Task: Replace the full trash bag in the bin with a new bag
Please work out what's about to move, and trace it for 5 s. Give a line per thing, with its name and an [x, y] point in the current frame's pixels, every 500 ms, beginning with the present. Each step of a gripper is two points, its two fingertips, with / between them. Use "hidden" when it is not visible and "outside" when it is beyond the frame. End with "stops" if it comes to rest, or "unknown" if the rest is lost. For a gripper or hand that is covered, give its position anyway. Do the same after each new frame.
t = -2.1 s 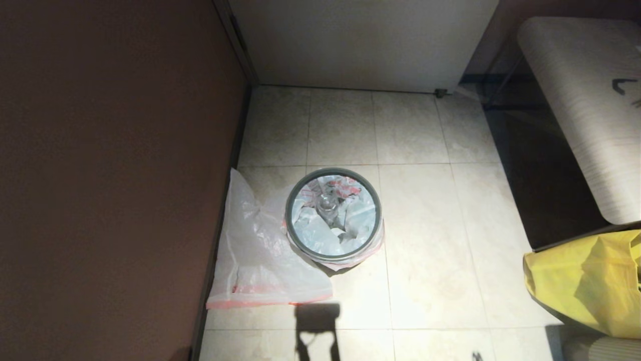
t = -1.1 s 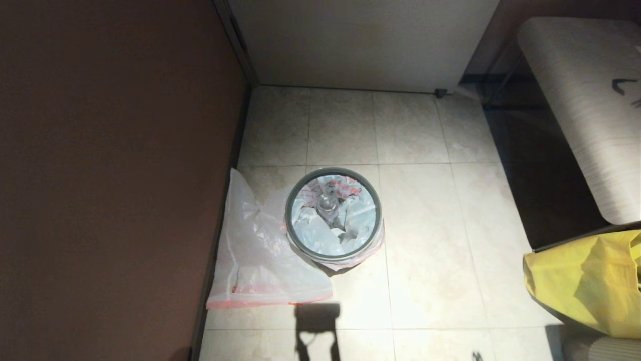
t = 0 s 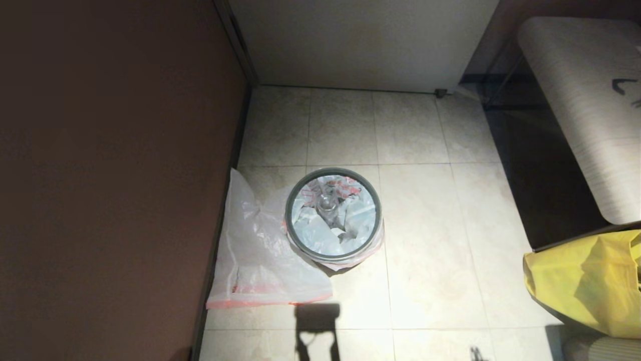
robot's right gripper: outside outside [640, 139]/outside [477, 139]/[478, 139] [409, 201]/[410, 201] [386, 215]/[400, 214] [368, 209]/[396, 206] [372, 210]/[399, 206] [383, 212]/[384, 212] stops

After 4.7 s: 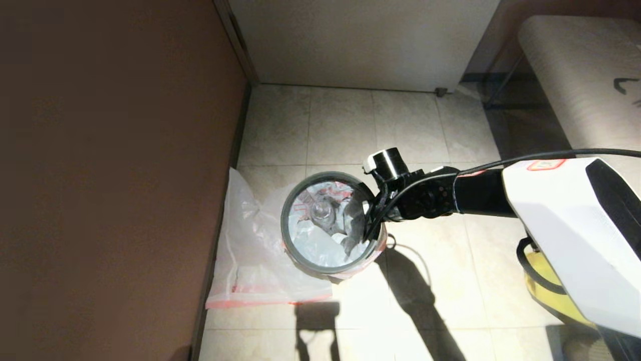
gray bin rim ring: [332, 223] [338, 225] [359, 215] [420, 215] [493, 231] [502, 247] [471, 261] [451, 275] [444, 285] stops
robot's right gripper: [379, 209]/[380, 208] [389, 209]/[390, 209] [397, 207]/[398, 207] [480, 203]/[481, 204] [584, 236]/[585, 237] [555, 242]/[556, 242] [512, 251]/[513, 251] [493, 263]/[496, 262] [483, 266]/[505, 263] [480, 258]/[487, 257] [450, 235]/[451, 235]

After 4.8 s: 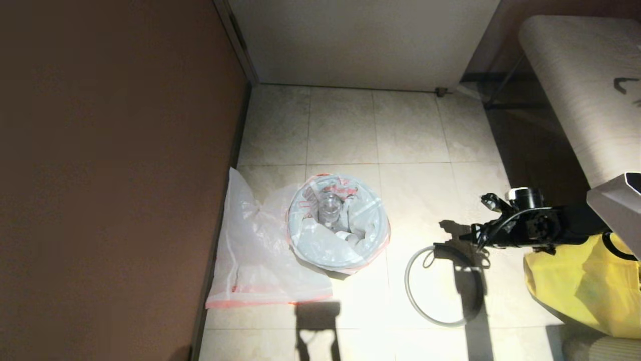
robot's right gripper: [463, 238]/[463, 238] [436, 232]/[436, 232] [405, 229]/[415, 231] [390, 225]/[407, 228] [387, 228]/[408, 230] [384, 233]/[408, 231] [387, 236]/[402, 235] [392, 235]/[392, 235] [396, 227]/[397, 227] [403, 222]/[403, 222] [402, 219]/[405, 223]

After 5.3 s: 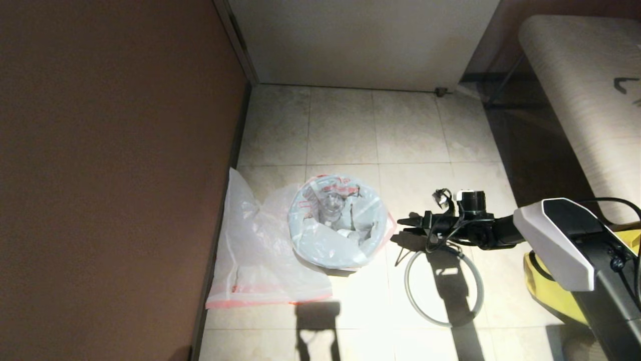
full white trash bag: [340, 223] [340, 223] [338, 222] [338, 222] [339, 222] [341, 221] [349, 221] [358, 221] stops
black round trash bin: [337, 224] [337, 224] [336, 223] [335, 223] [337, 223] [337, 223] [345, 223] [352, 223] [354, 223] stops
robot's right gripper: [398, 220]/[405, 228] [390, 216]/[397, 230] [382, 218]/[387, 232] [384, 214]/[384, 223] [383, 221]/[383, 221] [391, 210]/[390, 211] [395, 204]/[395, 204] [408, 201]/[408, 202] [403, 200]/[403, 201] [401, 197]/[401, 198] [400, 183]/[400, 183]

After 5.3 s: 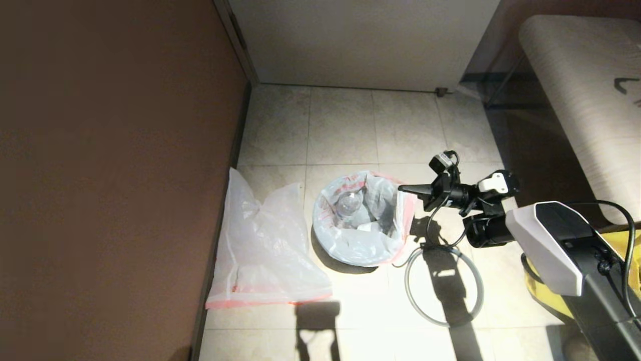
robot's right gripper: [399, 184]/[399, 184] [405, 184]/[404, 184] [419, 172]/[419, 172] [415, 179]/[415, 179] [409, 184]/[409, 184] [397, 191]/[397, 191] [385, 179]/[385, 179] [371, 189]/[372, 189] [357, 187]/[357, 187] [359, 179]/[360, 180] [358, 169]/[358, 169]

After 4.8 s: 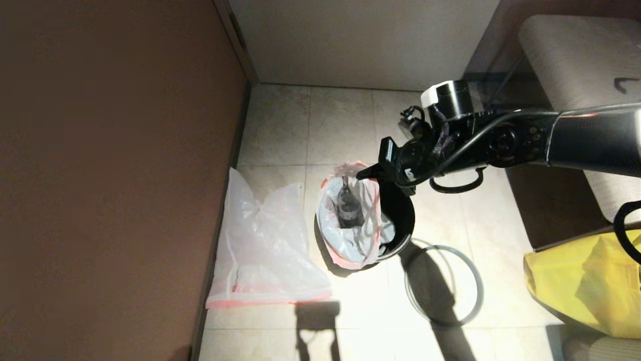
full white trash bag: [354, 216] [354, 208] [359, 186] [369, 142] [403, 108] [469, 91] [481, 101] [460, 156] [456, 183] [459, 183] [466, 182]
robot's right gripper: [358, 175]/[358, 175] [355, 154]/[356, 155] [362, 117]/[363, 118] [381, 27]/[382, 29] outside outside outside [514, 113]/[515, 113] [494, 171]/[496, 171] [490, 170]/[517, 165] [505, 176]/[546, 167]

